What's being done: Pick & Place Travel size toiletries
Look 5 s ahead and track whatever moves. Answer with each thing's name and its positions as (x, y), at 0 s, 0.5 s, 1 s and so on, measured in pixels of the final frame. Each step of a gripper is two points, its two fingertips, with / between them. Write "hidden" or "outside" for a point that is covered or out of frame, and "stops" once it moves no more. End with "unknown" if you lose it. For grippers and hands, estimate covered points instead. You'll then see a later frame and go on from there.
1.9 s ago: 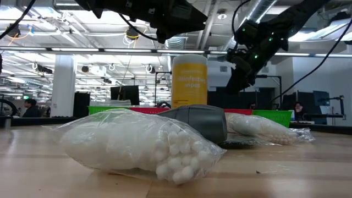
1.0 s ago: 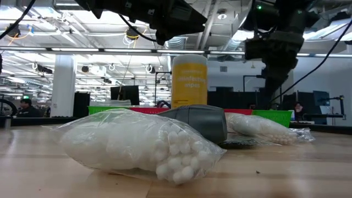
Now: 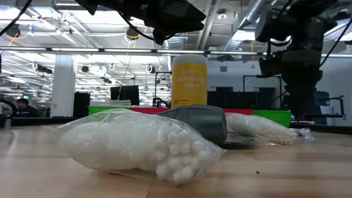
black round item in clear bag: (289, 135) (289, 135) (289, 135) (289, 135) (288, 134) (283, 128) (273, 113) (262, 92) (263, 90) (259, 93) (254, 100)
robot's right gripper: (292, 115)/(293, 117) (293, 125)/(294, 127) (295, 127)/(296, 130) (295, 128)/(297, 130) (294, 140)/(295, 141) (292, 137)/(292, 137) (273, 99)/(273, 99) (268, 63)/(268, 63) (269, 68)/(269, 68) (264, 72)/(264, 72) (259, 84)/(259, 84)

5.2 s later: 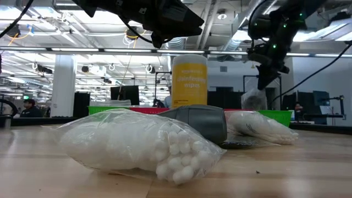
black round item in clear bag: (255, 102) (255, 106) (262, 112) (268, 117) (270, 117) (272, 118) (272, 118) (272, 118) hidden hidden hidden
clear bag labelled Vanity Pack: (257, 127) (257, 127) (257, 127) (257, 127) (257, 127) (257, 127) (257, 127) (257, 127) (258, 128) (259, 129) (250, 114)
robot's right gripper: (259, 89)/(259, 89) (261, 92)/(261, 92) (262, 91)/(265, 91) (254, 91)/(258, 92) (253, 87)/(256, 91) (263, 74)/(262, 81) (271, 37)/(263, 49) (270, 93)/(258, 98) (266, 116)/(253, 118) (263, 134)/(257, 134) (253, 122)/(253, 122)

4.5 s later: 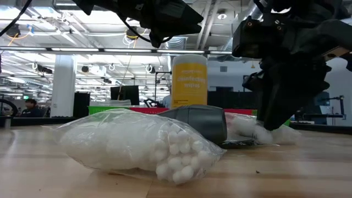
clear bag labelled Vanity Pack: (259, 129) (250, 114) (241, 97) (231, 68) (222, 46) (213, 38) (204, 27) (202, 28) (187, 42) (163, 58) (136, 73)
robot's left gripper: (200, 29)/(202, 22) (200, 29)/(202, 22) (200, 29)/(202, 22) (201, 28)/(202, 22) (202, 23)/(201, 17) (202, 26)/(200, 13) (202, 29)/(201, 17) (201, 26)/(202, 24) (190, 44)/(190, 44) (149, 50)/(150, 50) (125, 68)/(125, 68)
robot's right gripper: (263, 134)/(257, 134) (253, 122)/(253, 122) (243, 75)/(243, 75) (239, 49)/(239, 49) (232, 22)/(232, 22) (226, 27)/(226, 27) (215, 6)/(215, 6) (212, 10)/(212, 10) (215, 14)/(213, 15) (213, 16)/(210, 17) (213, 17)/(211, 19)

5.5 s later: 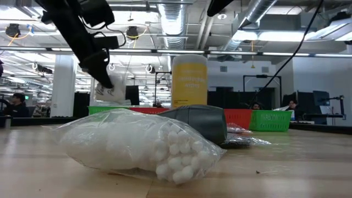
clear bag labelled Vanity Pack: (110, 88) (114, 94) (117, 101) (119, 105) (119, 104) (117, 104) stops
robot's left gripper: (110, 88)/(110, 88) (115, 97)/(115, 97) (116, 106)/(117, 106) (118, 105)/(119, 106) (116, 103)/(119, 105) (116, 89)/(119, 91) (111, 93)/(115, 96) (117, 83)/(122, 85) (131, 80)/(132, 78) (145, 92)/(146, 90) (156, 107)/(156, 106)
robot's right gripper: (211, 16)/(209, 18) (211, 16)/(209, 18) (213, 25)/(210, 25) stops

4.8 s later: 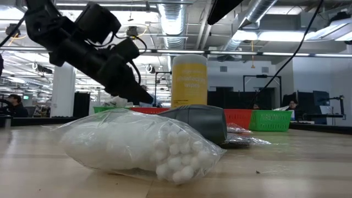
small toiletry tube: hidden hidden hidden hidden hidden hidden (193, 52) (204, 34) (211, 21) (212, 19) (216, 27)
robot's left gripper: (152, 103)/(153, 102) (165, 110)/(165, 111) (173, 124)/(173, 127) (172, 133)/(172, 135) (171, 133)/(171, 133) (174, 91)/(174, 91) (178, 56)/(178, 56) (186, 40)/(186, 40) (193, 25)/(193, 25) stops

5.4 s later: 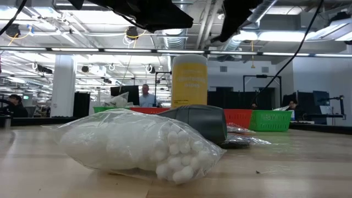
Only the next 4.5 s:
small toiletry tube: (221, 37) (229, 69) (231, 88) (233, 97) hidden hidden hidden hidden hidden hidden
robot's left gripper: (192, 24)/(192, 22) (190, 14)/(190, 11) stops
robot's right gripper: (220, 43)/(220, 43) (230, 75)/(230, 74) (233, 88)/(234, 88) (230, 101)/(230, 101) (225, 104)/(226, 104) (227, 106)/(228, 106) (231, 101)/(232, 101) (238, 110)/(240, 110) (236, 119)/(239, 120) (234, 124)/(238, 125)

